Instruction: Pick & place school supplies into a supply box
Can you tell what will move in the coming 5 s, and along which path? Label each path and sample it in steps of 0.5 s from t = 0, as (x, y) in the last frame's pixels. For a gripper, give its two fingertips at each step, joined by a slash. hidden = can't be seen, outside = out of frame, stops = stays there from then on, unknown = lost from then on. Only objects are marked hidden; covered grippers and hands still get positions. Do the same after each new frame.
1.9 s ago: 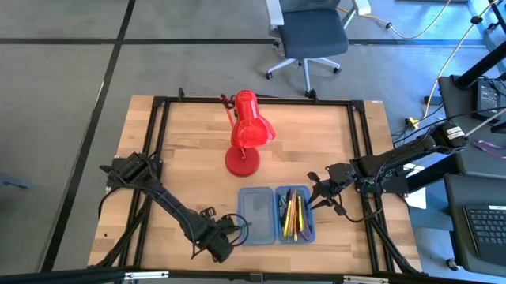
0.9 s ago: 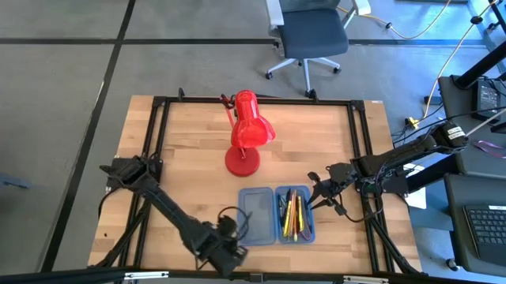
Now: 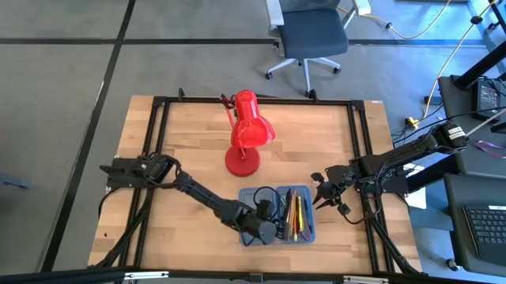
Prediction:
blue plastic supply box: (277, 215) (277, 215) (277, 215) (277, 215) (277, 215) (276, 214) (275, 209) (277, 207) (279, 203) stops
robot's left gripper: (284, 228)/(285, 228) (282, 226)/(284, 227) (283, 225)/(287, 226) (256, 224)/(261, 229) (264, 255)/(267, 261) (251, 253)/(255, 258) (245, 230)/(250, 234) (245, 223)/(250, 225) (245, 214)/(250, 216) (243, 206)/(248, 209) (243, 199)/(248, 202)
robot's right gripper: (316, 209)/(313, 205) (317, 209)/(314, 205) (317, 209)/(314, 205) (317, 209)/(314, 205) (312, 206)/(310, 202) (311, 205)/(309, 201) (311, 205)/(309, 200) (304, 187)/(303, 182) (309, 187)/(308, 182) (308, 204)/(306, 200) (304, 207)/(303, 202)

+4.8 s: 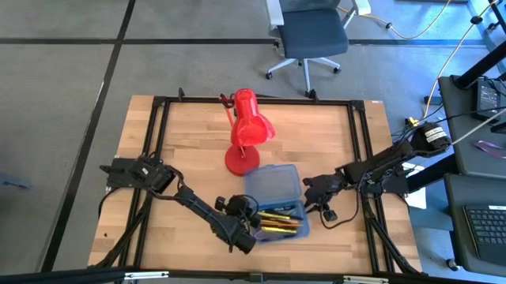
blue plastic supply box: (275, 203) (276, 203) (276, 203) (275, 205) (274, 210) (274, 218) (276, 226) stops
robot's left gripper: (243, 199)/(249, 202) (243, 197)/(248, 200) (242, 198)/(247, 201) (242, 198)/(246, 201) (242, 198)/(247, 201) (242, 198)/(247, 201) (245, 196)/(249, 199) (245, 196)/(250, 199) (239, 210)/(243, 214) (238, 212)/(243, 215) (259, 210)/(262, 215)
robot's right gripper: (306, 212)/(303, 208) (301, 204)/(300, 199) (296, 193)/(295, 188) (294, 186)/(294, 181) (293, 189)/(292, 185) (294, 193)/(293, 189) (295, 211)/(293, 207) (286, 225)/(284, 221) (274, 237)/(271, 233) (273, 235)/(270, 231) (281, 241)/(278, 237)

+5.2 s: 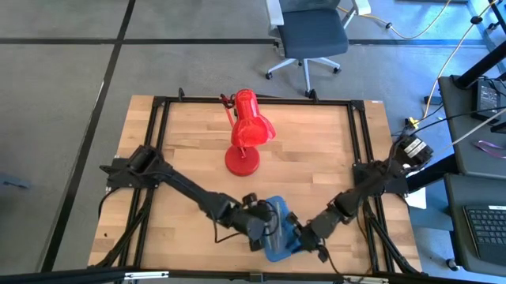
blue plastic supply box: (276, 229) (276, 228) (267, 216) (258, 204) (253, 195) (251, 191) stops
robot's left gripper: (268, 220)/(270, 226) (264, 211)/(265, 216) (257, 215)/(260, 220) (257, 209)/(260, 214) (255, 196)/(259, 200) (256, 194)/(260, 198) (256, 192)/(259, 196) (257, 192)/(260, 196) (250, 195)/(253, 200) (229, 190)/(232, 195) (217, 182)/(219, 186)
robot's right gripper: (289, 251)/(286, 247) (299, 265)/(295, 260) (292, 243)/(290, 238) (283, 215)/(283, 210) (279, 202)/(278, 198) (277, 197)/(277, 192) (276, 198)/(276, 193) (276, 197)/(276, 193) (289, 195)/(289, 190) (310, 210)/(309, 205) (310, 209)/(309, 203)

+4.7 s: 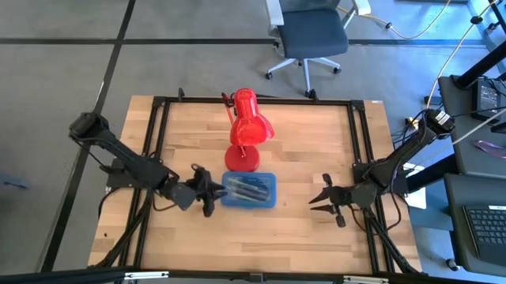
robot's left gripper: (228, 190)/(229, 194) (215, 181)/(218, 184) (224, 186)/(227, 189) (224, 186)/(225, 190) (217, 172)/(217, 176) (207, 171)/(206, 176) (202, 162)/(202, 167) (201, 154)/(201, 160) (201, 149)/(201, 155) stops
robot's right gripper: (310, 209)/(309, 203) (310, 208)/(309, 203) (311, 208)/(309, 203) (311, 208)/(310, 203) (310, 201)/(309, 197) (309, 195)/(308, 190) (310, 189)/(309, 184) (314, 179)/(313, 174) (320, 163)/(320, 158) (320, 156)/(321, 152) (319, 161)/(320, 156)

